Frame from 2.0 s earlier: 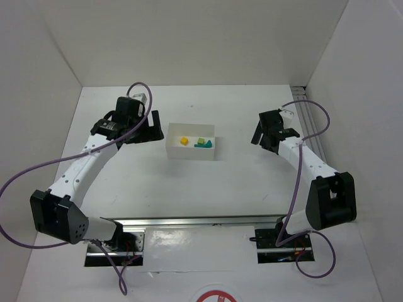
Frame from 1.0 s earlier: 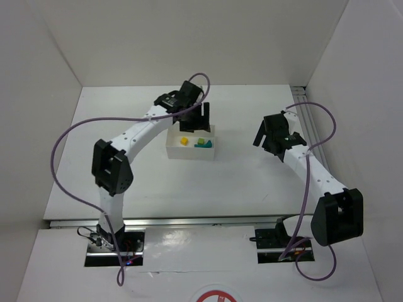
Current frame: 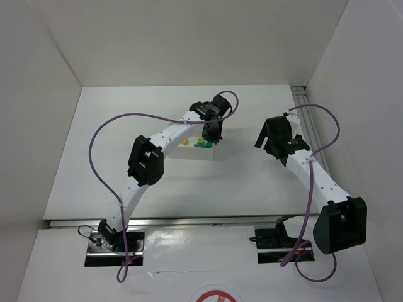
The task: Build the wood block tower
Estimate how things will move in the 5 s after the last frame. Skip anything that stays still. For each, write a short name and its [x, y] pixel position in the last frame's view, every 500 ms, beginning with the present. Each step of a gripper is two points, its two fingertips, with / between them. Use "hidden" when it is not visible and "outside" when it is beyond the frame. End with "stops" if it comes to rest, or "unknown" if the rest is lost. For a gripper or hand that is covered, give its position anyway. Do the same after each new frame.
white perforated bin: [191, 142] [199, 136] [208, 130] [216, 124] [216, 120] [222, 116] [226, 116] [204, 93] [100, 114] [98, 120] [98, 121]
teal arch block: [203, 144] hidden hidden hidden [192, 144] [150, 147] [142, 147] stops
green cube: [201, 141] hidden hidden hidden hidden [207, 135] [203, 129] stops
yellow rectangular block: hidden hidden hidden hidden hidden [210, 136] [211, 154] stops
green rectangular block: hidden hidden hidden hidden hidden [175, 117] hidden [166, 103] stops
robot's left gripper: [214, 143]/[216, 143] [220, 135]/[220, 135] [220, 118]/[220, 118] [212, 114]/[212, 114] [210, 109]/[210, 109] [215, 101]/[215, 101] [220, 104]/[220, 104] [211, 81]/[211, 81] [117, 98]/[117, 98] [112, 104]/[112, 104] [106, 99]/[120, 86]
robot's right gripper: [263, 144]/[283, 152] [263, 145]/[283, 153] [264, 144]/[284, 153] [265, 145]/[286, 153] [266, 145]/[287, 153] [266, 144]/[286, 153] [266, 145]/[287, 153] [265, 145]/[286, 153] [261, 146]/[282, 153] [259, 149]/[279, 156] [250, 150]/[270, 156]

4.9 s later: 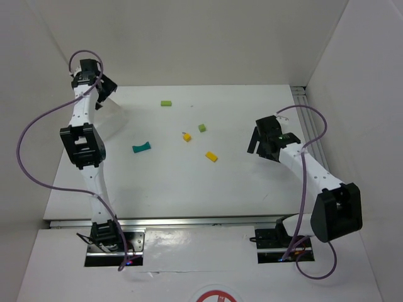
robot's left gripper: [102, 104]/[114, 91] [143, 97]/[161, 91] [131, 151]/[148, 146] [132, 152]/[149, 147] [134, 150]/[152, 144] [134, 151]/[152, 145] [132, 151]/[150, 145] stops
robot's right gripper: [254, 151]/[275, 158] [208, 144]/[229, 143] [196, 139]/[216, 137] [211, 148]/[230, 148] [202, 140]/[220, 139] [193, 126]/[209, 125] [196, 127]/[209, 126] [197, 128]/[207, 127] [200, 128]/[206, 127] [200, 128]/[209, 127] [204, 129]/[209, 129]

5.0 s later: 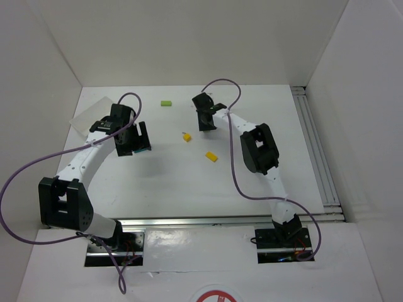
robot's left gripper: [132, 153]/[150, 148] [135, 154]/[153, 149] [139, 155]/[157, 150] [140, 155]/[158, 151] [134, 153]/[152, 149] [128, 152]/[146, 146] stops
robot's right gripper: [205, 130]/[210, 129] [221, 149]/[226, 148] [220, 147]/[227, 147] [215, 144]/[230, 143] [180, 133]/[196, 128] [180, 138]/[192, 134] [184, 140]/[191, 137] [191, 144]/[197, 143] [189, 146]/[195, 146] [193, 149]/[199, 149] [200, 150]/[206, 151]

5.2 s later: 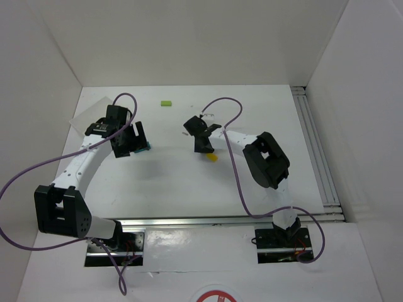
robot's right gripper: [201, 150]/[207, 150] [201, 149]/[210, 150] [200, 138]/[214, 138] [218, 138]/[234, 140] [219, 146]/[230, 147] [220, 147]/[227, 147] [217, 149]/[224, 149] [214, 148]/[228, 148] [215, 145]/[224, 146] stops

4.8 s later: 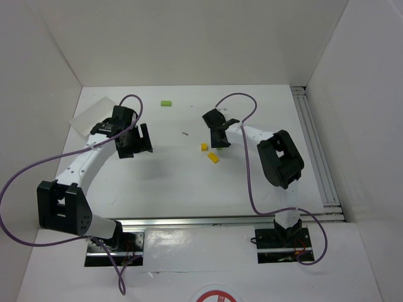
robot's left gripper: [133, 155]/[151, 150] [134, 156]/[152, 150] [149, 121]/[166, 115] [158, 112]/[174, 108] [158, 106]/[173, 103] [163, 102]/[172, 102] [171, 102]/[182, 103] [186, 116]/[193, 120] [199, 132]/[203, 138] stops
robot's right gripper: [217, 146]/[222, 146] [213, 147]/[225, 146] [204, 130]/[221, 129] [205, 131]/[222, 131] [218, 124]/[236, 125] [221, 124]/[239, 126] [224, 131]/[242, 133] [224, 126]/[237, 129] [205, 126]/[212, 132] [198, 128]/[203, 135] [198, 137]/[199, 138]

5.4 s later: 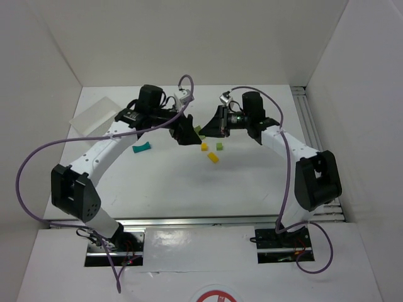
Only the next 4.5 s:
green rectangular block: [200, 132] [204, 130] [208, 129] [207, 131] [206, 133] [205, 133] [204, 131] [200, 137] [199, 140] [199, 143]
robot's left gripper: [194, 130]/[201, 141] [189, 142]/[192, 139] [200, 138]/[199, 134] [203, 133]/[202, 132] [205, 136]/[204, 135] [205, 134]/[205, 134] [204, 130]/[204, 130] [199, 136]/[200, 137] [198, 140]/[198, 141] [199, 143]/[199, 144]
robot's right gripper: [200, 133]/[200, 134] [208, 127]/[209, 127] [207, 130]/[208, 130] [207, 132]/[207, 132] [205, 134]/[206, 134] [205, 134]/[205, 134] [207, 131]/[211, 129] [210, 127]/[215, 125] [199, 135]/[205, 131] [196, 138]/[198, 136]

